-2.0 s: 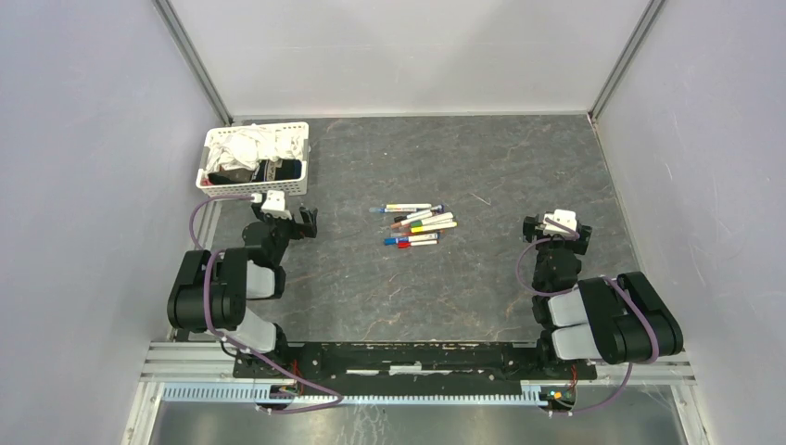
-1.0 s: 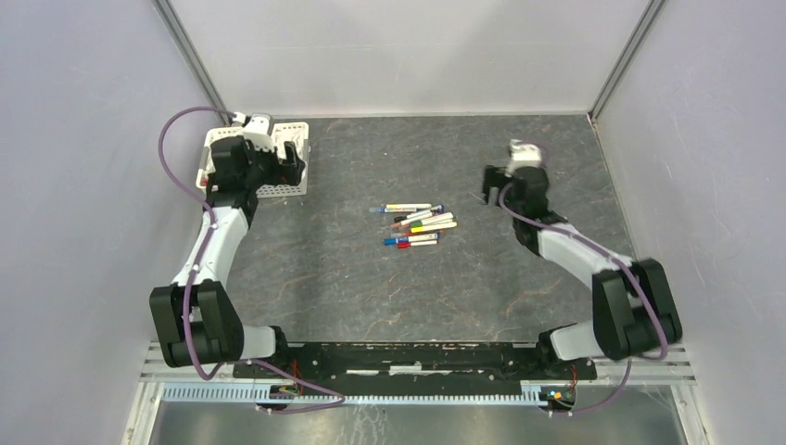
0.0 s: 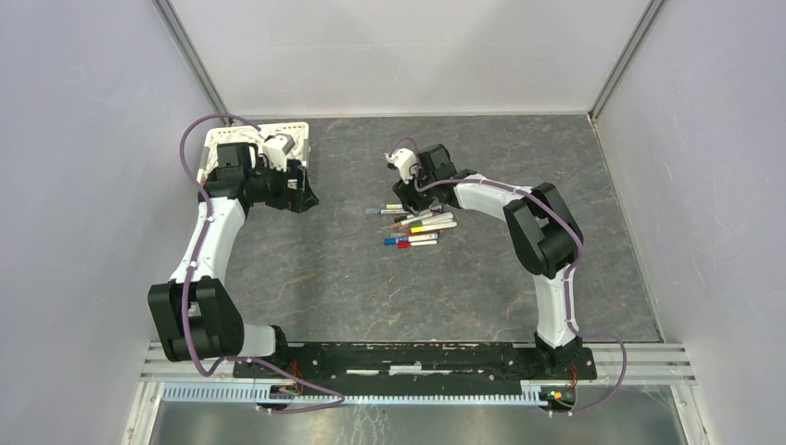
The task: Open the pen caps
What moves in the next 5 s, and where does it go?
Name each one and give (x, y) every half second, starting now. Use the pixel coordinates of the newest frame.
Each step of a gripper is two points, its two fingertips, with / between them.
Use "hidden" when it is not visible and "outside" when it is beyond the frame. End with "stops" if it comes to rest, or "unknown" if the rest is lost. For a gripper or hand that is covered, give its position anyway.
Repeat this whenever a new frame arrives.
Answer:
cream marker: (408, 205) (406, 196) (404, 187) (403, 177) (388, 210) (373, 243) (371, 251) (371, 251) (408, 240) (458, 226) (499, 232)
cream marker cap: (392, 205) (391, 193) (389, 181) (388, 169) (373, 203) (357, 239) hidden hidden hidden hidden hidden
robot's left gripper: (291, 193)/(317, 200) (293, 194)/(319, 202) (298, 195)/(322, 206) (319, 216)/(333, 239) (335, 211)/(339, 248) (343, 232)/(340, 259) (344, 248)/(344, 249) (346, 248)/(346, 249) (333, 234)/(333, 235) (318, 244)/(318, 245) (328, 254)/(329, 255)
robot's right gripper: (405, 207)/(415, 195) (409, 204)/(415, 197) (413, 197)/(413, 197) (407, 180)/(407, 180) (376, 239)/(376, 239) (363, 247)/(363, 247) (360, 252)/(360, 246) (356, 257)/(357, 255) (374, 257)/(374, 256) (437, 232)/(438, 231) (501, 230)/(503, 230)

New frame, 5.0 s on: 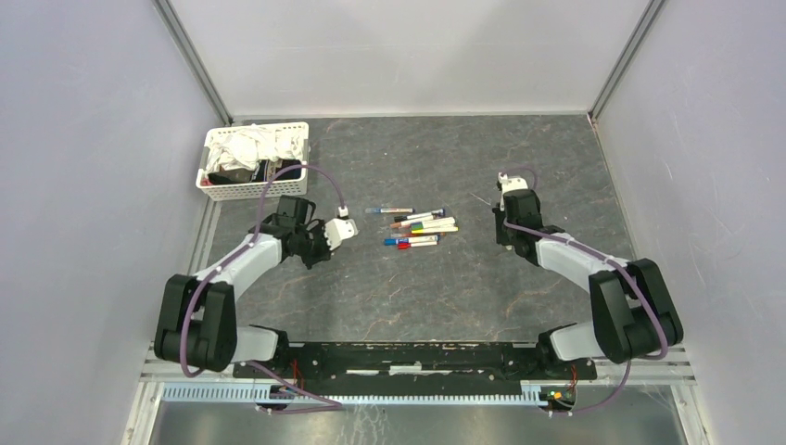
white marker with green tip: (432, 224) (432, 224) (432, 224) (432, 225) (432, 230) (431, 235) (429, 238) (424, 238) (398, 249) (379, 258) (377, 259)
green marker cap: (416, 226) (416, 226) (416, 226) (417, 227) (417, 227) (416, 226) (415, 227) (409, 227) (380, 240) hidden hidden
white marker with yellow ends: (435, 230) (435, 230) (435, 230) (435, 232) (436, 238) (432, 246) (430, 251) stops
white marker with grey ends: (434, 221) (434, 221) (434, 221) (434, 223) (434, 228) (434, 235) (431, 240) (430, 244) stops
white marker with blue cap: (410, 240) (410, 240) (410, 240) (410, 241) (410, 245) (409, 252) stops
white marker with red cap: (418, 245) (418, 245) (418, 245) (417, 246) (416, 251) (414, 258) (413, 263) stops
thin red pen with clear cap: (415, 235) (415, 235) (415, 235) (415, 236) (415, 240) (413, 246) (411, 251) stops
robot's left gripper: (328, 255)/(329, 256) (327, 244)/(330, 251) (324, 239)/(333, 258) (319, 186)/(337, 214) (320, 208)/(336, 236) (322, 213)/(337, 240) (321, 216)/(336, 244) (323, 218)/(337, 246) (340, 228)/(341, 263) (359, 234)/(351, 262) (357, 251)/(356, 254)
robot's right gripper: (501, 231)/(503, 230) (497, 230)/(506, 229) (489, 219)/(504, 216) (427, 196)/(442, 186) (429, 232)/(439, 223) (427, 239)/(434, 233) (429, 240)/(431, 238) (427, 241)/(428, 240) (394, 250)/(395, 248) (375, 256)/(375, 254) (371, 263)/(372, 253)

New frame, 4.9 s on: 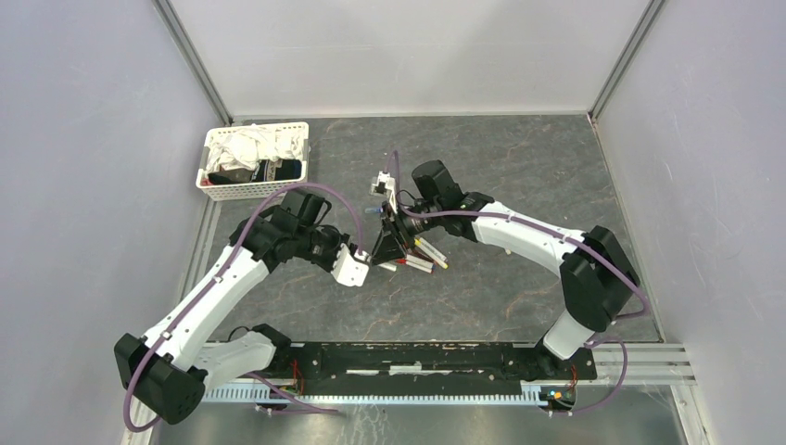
white marker with green tip: (377, 259) (378, 258) (391, 267) (429, 268) (472, 235) hidden hidden hidden hidden hidden hidden
white marker with yellow ends: (429, 252) (429, 252) (429, 252) (429, 252) (429, 252) (429, 252) (429, 252) (429, 252) (429, 252) (425, 251) (412, 252)
yellow marker cap: (415, 241) (415, 241) (415, 241) hidden (415, 241) (415, 241) (415, 241) (415, 241) (415, 241) (411, 240) (397, 242)
robot's left gripper: (357, 251)/(356, 254) (358, 251)/(357, 254) (362, 248)/(362, 250) (320, 224)/(320, 227) (328, 267)/(328, 270) (328, 262)/(329, 272) (336, 221)/(343, 251) (326, 203)/(339, 234) (323, 207)/(337, 238) (325, 211)/(338, 242) (338, 234)/(342, 269)
robot's right gripper: (372, 261)/(373, 254) (360, 266)/(361, 258) (370, 259)/(370, 259) (411, 267)/(411, 267) (467, 229)/(467, 229) (481, 227)/(482, 227) (480, 225)/(491, 223) (437, 235)/(445, 230) (427, 253)/(430, 250) (425, 252)/(427, 250) (402, 242)/(402, 242)

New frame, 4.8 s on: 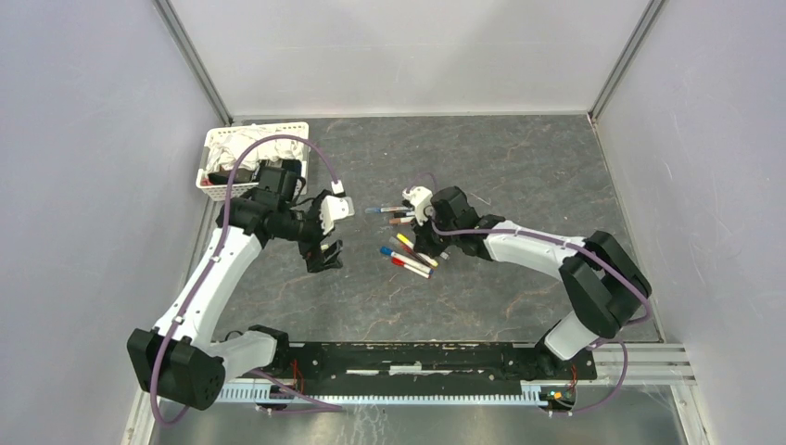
white marker with yellow ends: (418, 250) (401, 257) (385, 265) (378, 269) (394, 267) (423, 259) (462, 243) (483, 235) (484, 239) (492, 242) hidden
yellow marker cap: (403, 238) (385, 248) (367, 258) (356, 264) hidden hidden hidden (327, 270) stops
robot's left gripper: (335, 231)/(342, 263) (352, 237)/(349, 272) (355, 261)/(354, 266) (354, 264)/(354, 266) (356, 259)/(355, 261) (318, 223)/(318, 224) (327, 263)/(328, 264) (326, 262)/(328, 275) (329, 227)/(336, 252) (331, 203)/(340, 232) (327, 197)/(340, 228)
robot's right gripper: (416, 248)/(416, 248) (380, 266)/(380, 266) (369, 268)/(369, 268) (362, 272)/(363, 264) (367, 271)/(367, 271) (409, 268)/(410, 268) (470, 232)/(472, 232) (476, 236)/(478, 235) (476, 234)/(483, 234) (493, 234)/(499, 234) (445, 233)/(456, 227)

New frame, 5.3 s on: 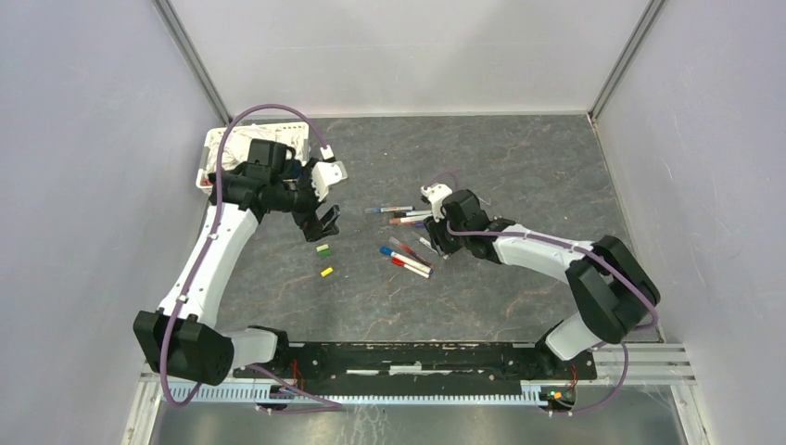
white marker with grey ends: (431, 246) (431, 246) (410, 255) (380, 270) (376, 268) (377, 269) (386, 269) (434, 258) (454, 250) (475, 241) (489, 241)
grey marker cap: (416, 235) (416, 234) (394, 245) (361, 263) (356, 262) (356, 266) hidden hidden hidden hidden (333, 247)
robot's left gripper: (326, 199)/(338, 230) (325, 203)/(338, 233) (341, 233)/(346, 264) (357, 243)/(358, 275) (359, 265)/(359, 271) (360, 267)/(360, 268) (359, 262)/(359, 263) (328, 230)/(328, 231) (331, 237)/(331, 237) (330, 243)/(335, 251) (331, 224)/(340, 239)
robot's right gripper: (433, 244)/(442, 237) (434, 248)/(436, 247) (410, 244)/(410, 244) (386, 271)/(386, 271) (381, 269)/(381, 269) (371, 274)/(372, 265) (377, 274)/(377, 273) (429, 256)/(429, 256) (472, 239)/(473, 239) (478, 238)/(483, 237) (489, 237)/(494, 237)

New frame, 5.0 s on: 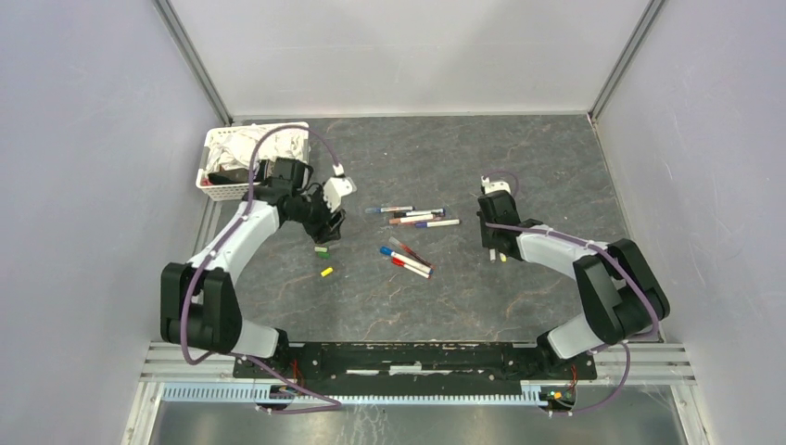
white marker with blue cap: (405, 259) (405, 259) (405, 260) (404, 260) (402, 261) (393, 259) (379, 265) (369, 274) stops
robot's left gripper: (331, 220)/(340, 236) (321, 194)/(337, 223) (317, 198)/(334, 227) (317, 204)/(333, 232) (320, 212)/(334, 240) (329, 224)/(337, 255) (339, 238)/(340, 271) (349, 259)/(346, 280) (351, 272)/(351, 275) stops
robot's right gripper: (490, 237)/(495, 237) (462, 229)/(473, 226) (413, 263)/(416, 259) (408, 261)/(410, 258) (405, 265)/(407, 261) (403, 264)/(403, 264) (382, 274)/(382, 274) (373, 275)/(373, 275) (363, 278)/(366, 268) (357, 280)/(357, 279) (359, 280)/(359, 279)

